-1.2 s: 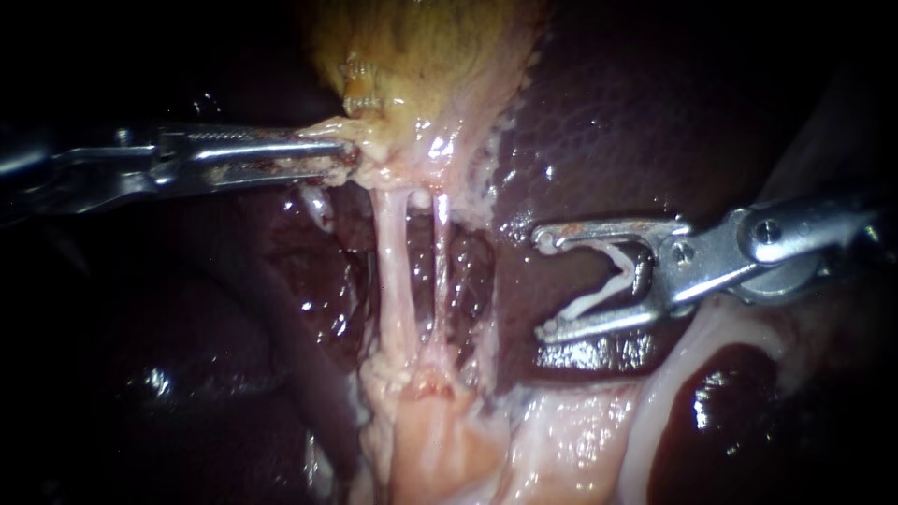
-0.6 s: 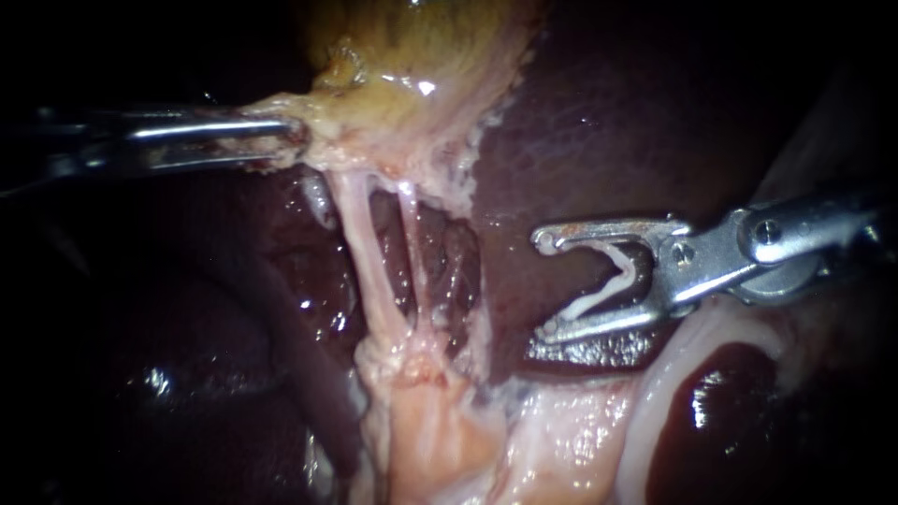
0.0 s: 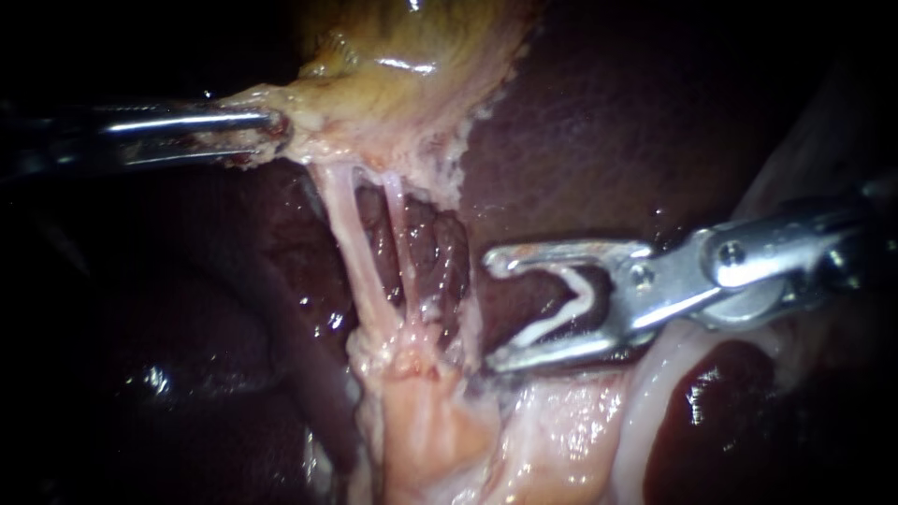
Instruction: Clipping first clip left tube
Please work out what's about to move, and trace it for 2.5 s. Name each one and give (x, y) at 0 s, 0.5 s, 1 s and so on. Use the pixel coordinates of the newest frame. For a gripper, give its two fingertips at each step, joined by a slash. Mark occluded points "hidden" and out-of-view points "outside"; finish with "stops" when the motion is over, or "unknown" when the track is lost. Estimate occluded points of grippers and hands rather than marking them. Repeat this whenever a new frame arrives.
thick pale pink tube: (358, 257) (358, 258) (358, 259) (355, 264) (344, 284) (340, 290)
white surgical clip: (549, 302) (486, 312) (424, 322) (371, 340) (355, 386) (349, 397)
right gripper: (488, 260)/(491, 363) (431, 272)/(430, 369) (373, 285)/(370, 374) (322, 305)/(318, 390) (302, 352)/(301, 437) (293, 368)/(293, 442)

